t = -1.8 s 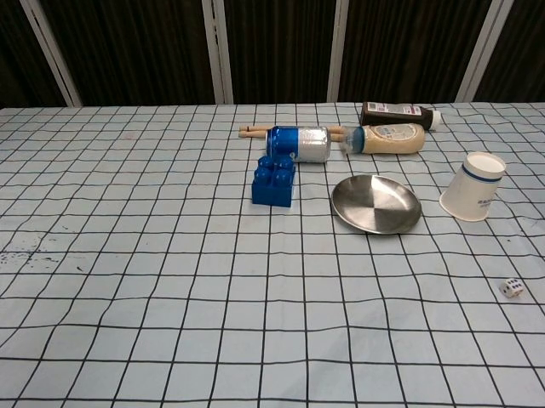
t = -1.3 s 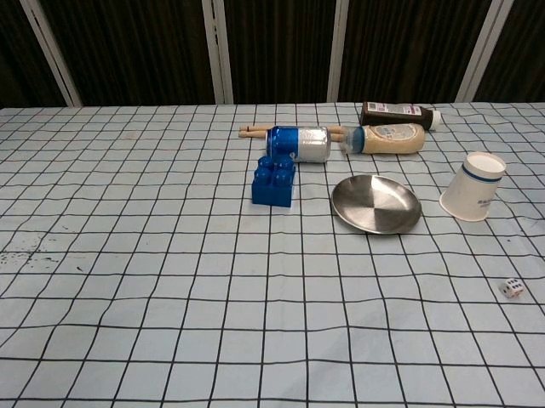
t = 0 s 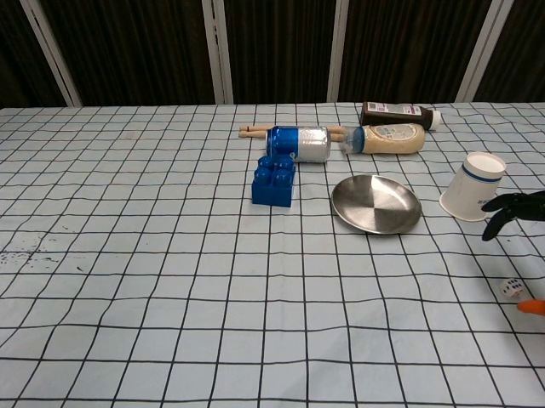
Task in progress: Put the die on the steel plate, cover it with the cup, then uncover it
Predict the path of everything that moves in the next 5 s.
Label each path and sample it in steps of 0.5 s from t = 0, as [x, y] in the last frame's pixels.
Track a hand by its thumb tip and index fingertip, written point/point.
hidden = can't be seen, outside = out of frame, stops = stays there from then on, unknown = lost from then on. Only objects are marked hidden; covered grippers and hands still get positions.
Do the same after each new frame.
small white die: [512, 287] [512, 287] [512, 287] [512, 287] [512, 287] [513, 286] [513, 286] [513, 286] [511, 285] [512, 275] [511, 249]
robot hand with orange thumb tip: [519, 306]/[485, 238] [521, 307]/[497, 253] [513, 299]/[496, 262] [506, 297]/[495, 266] [511, 292]/[500, 268] [515, 292]/[504, 271] [516, 292]/[506, 272] [516, 292]/[507, 275] [514, 291]/[506, 275] [516, 281]/[507, 265] [516, 255]/[505, 239]

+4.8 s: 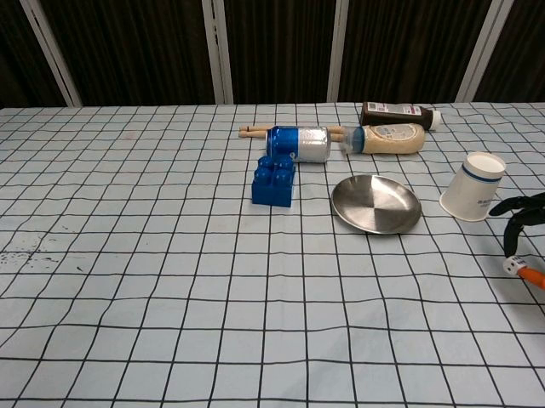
small white die: [514, 265] [506, 225] [423, 193] [403, 188] [388, 198] [376, 202] [370, 202] stops
robot hand with orange thumb tip: [519, 271]/[509, 255] [511, 230]/[500, 214] [427, 196]/[418, 184] [406, 191]/[399, 179] [390, 200]/[384, 189] [395, 205]/[368, 154] [430, 193]/[397, 124] [491, 178]/[455, 112] [513, 194]/[463, 124] [501, 193]/[460, 144] [490, 188]/[459, 153]

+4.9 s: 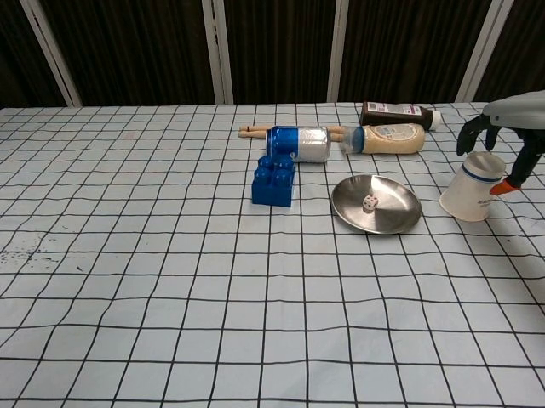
white paper cup with blue stripe: [473, 188] [473, 188] [475, 189] [476, 190] [474, 188] [462, 176] [412, 167] [376, 182] [379, 188] [390, 190] [392, 194]
robot hand with orange thumb tip: [491, 191]/[460, 154] [484, 176]/[458, 150] [487, 177]/[463, 154] [487, 180]/[465, 160] [484, 179]/[464, 159] [475, 166]/[452, 146] [423, 156]/[399, 137] [383, 172]/[361, 154] [385, 178]/[364, 161] [397, 181]/[376, 163] [400, 184]/[378, 167]

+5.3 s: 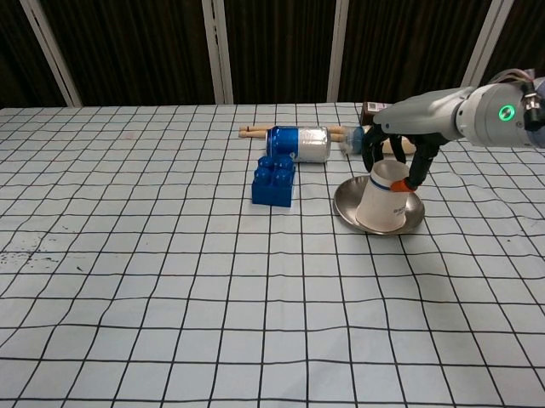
white paper cup with blue stripe: [384, 196] [372, 187] [398, 185] [411, 190] [394, 194] [396, 186] [423, 183] [409, 188] [391, 177] [407, 168] [411, 174]
round steel plate: [379, 205] [379, 205] [389, 202] [398, 202] [397, 206] [396, 205] [404, 201] [403, 201] [394, 201] [393, 193] [392, 190]
robot hand with orange thumb tip: [391, 187]/[370, 169] [378, 178]/[358, 162] [403, 176]/[382, 160] [417, 181]/[394, 164] [398, 185]/[377, 169] [399, 177]/[380, 161] [427, 175]/[407, 159] [412, 181]/[392, 165] [394, 170]/[376, 154] [410, 160]/[393, 145] [415, 167]/[397, 151]

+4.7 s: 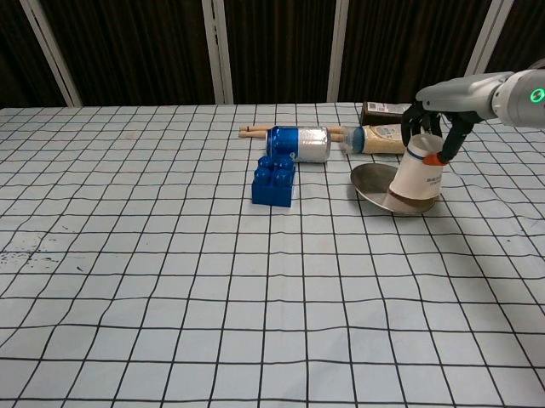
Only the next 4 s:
white paper cup with blue stripe: [420, 167] [405, 178] [370, 170] [410, 145] [481, 152] [502, 161] [493, 181] [500, 190] [490, 188]
round steel plate: [395, 189] [389, 190] [380, 192] stops
robot hand with orange thumb tip: [423, 160]/[406, 145] [410, 172]/[391, 155] [372, 162]/[355, 146] [414, 137]/[396, 119] [495, 147]/[464, 123] [514, 158]/[486, 136] [504, 177]/[479, 156] [511, 185]/[485, 166] [512, 196]/[464, 141]

